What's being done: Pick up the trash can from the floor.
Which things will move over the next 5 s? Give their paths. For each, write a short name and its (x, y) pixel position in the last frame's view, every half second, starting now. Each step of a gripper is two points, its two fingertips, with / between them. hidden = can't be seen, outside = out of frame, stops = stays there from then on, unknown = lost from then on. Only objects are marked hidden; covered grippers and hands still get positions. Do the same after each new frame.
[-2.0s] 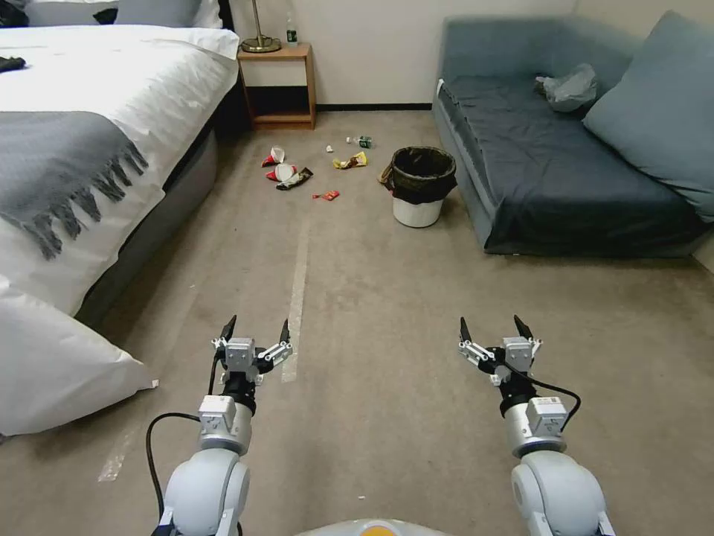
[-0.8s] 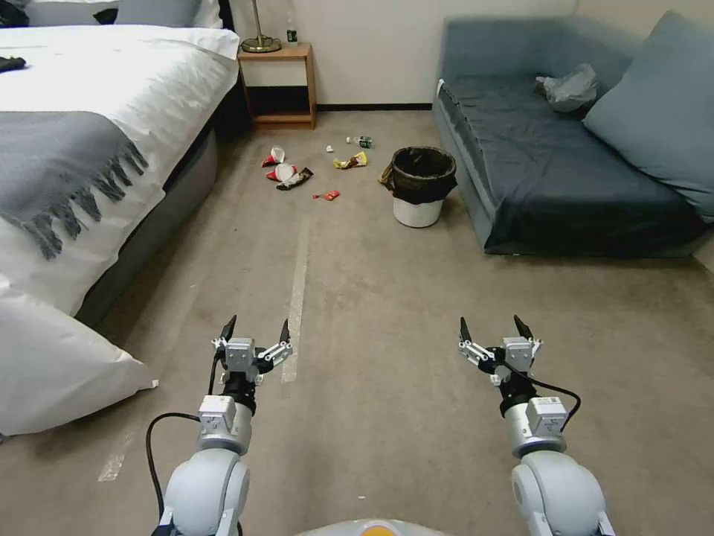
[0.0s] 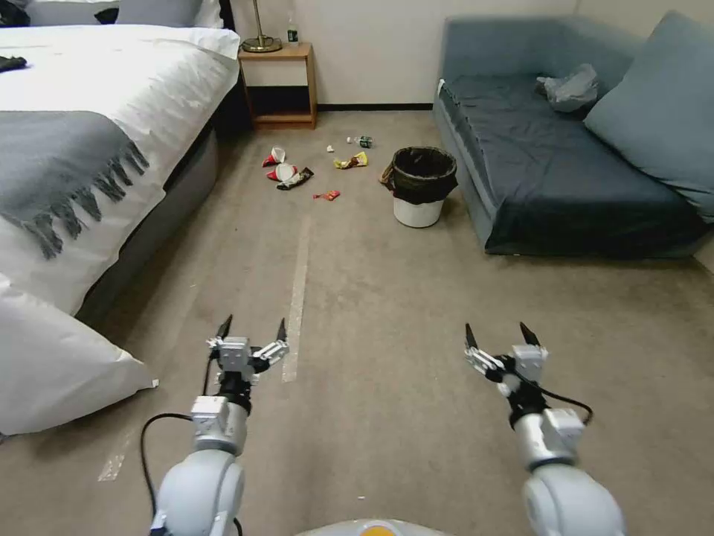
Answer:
white trash can with black liner: (421, 185) (421, 185) (421, 185) (417, 185) (389, 185) (347, 184) (339, 184) (339, 186) (336, 197) (335, 213) (334, 230)
robot's left gripper: (235, 314)/(287, 316) (180, 297)/(239, 291) (174, 289)/(232, 285) (178, 294)/(235, 290) (179, 297)/(235, 292) (178, 297)/(233, 290) stops
robot's right gripper: (519, 319)/(466, 321) (568, 350)/(509, 351) (590, 340)/(530, 338) (585, 343)/(526, 342) (587, 344)/(528, 344) stops

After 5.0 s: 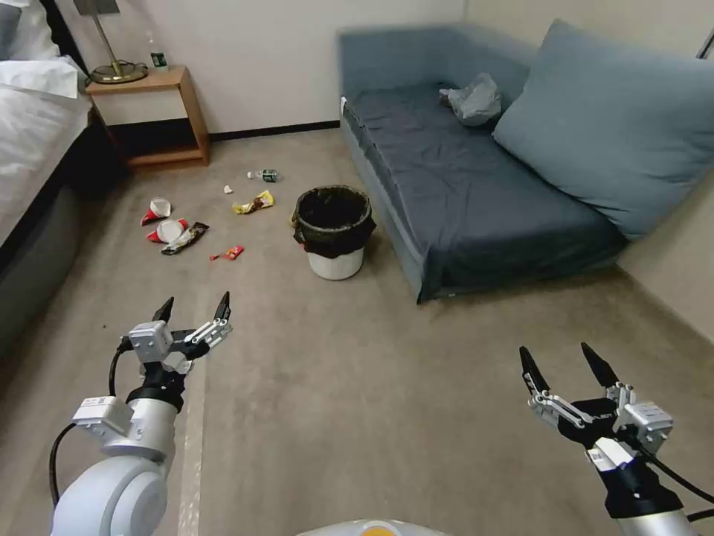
white trash can with black liner: (334, 230) (334, 252) (332, 279) (327, 309) (322, 339) (322, 344) stops
robot's left gripper: (174, 296)/(229, 289) (173, 297)/(229, 290) (172, 297)/(228, 290) (170, 295)/(226, 288) (173, 297)/(228, 290) (183, 279)/(237, 275) (225, 288)/(271, 285) (254, 314)/(296, 310) (266, 330)/(304, 322) (275, 331)/(297, 327) (280, 333)/(287, 332)
robot's right gripper: (585, 344)/(525, 348) (585, 344)/(526, 349) (584, 344)/(524, 349) (582, 342)/(523, 348) (579, 341)/(521, 349) (575, 338)/(518, 347) (576, 331)/(520, 340) (578, 328)/(522, 337) (580, 332)/(524, 340) stops

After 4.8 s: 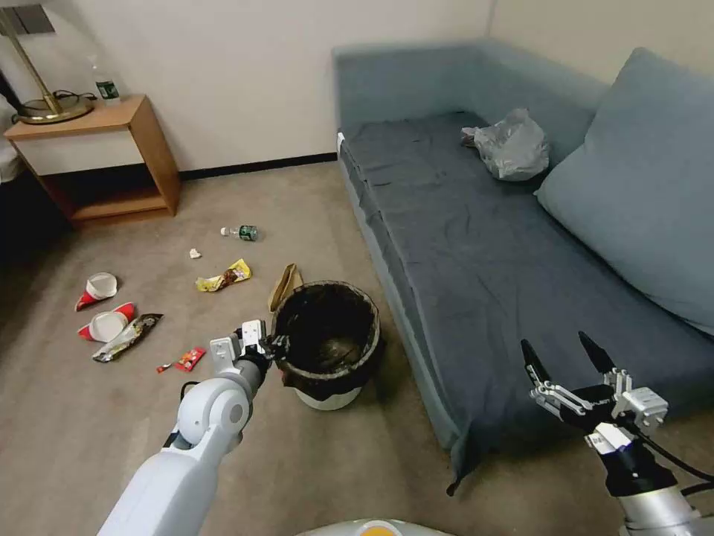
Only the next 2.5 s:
white trash can with black liner: (327, 343) (327, 348) (326, 351) (309, 331) (315, 308) (319, 306)
robot's left gripper: (280, 331)/(291, 329) (281, 334)/(282, 334) (279, 334)/(281, 334) (259, 315)/(261, 314) (259, 291)/(261, 291) (260, 287)/(262, 287)
robot's right gripper: (583, 333)/(527, 341) (583, 331)/(526, 340) (584, 332)/(527, 341) (584, 330)/(527, 339) (595, 330)/(536, 338) (597, 330)/(538, 338)

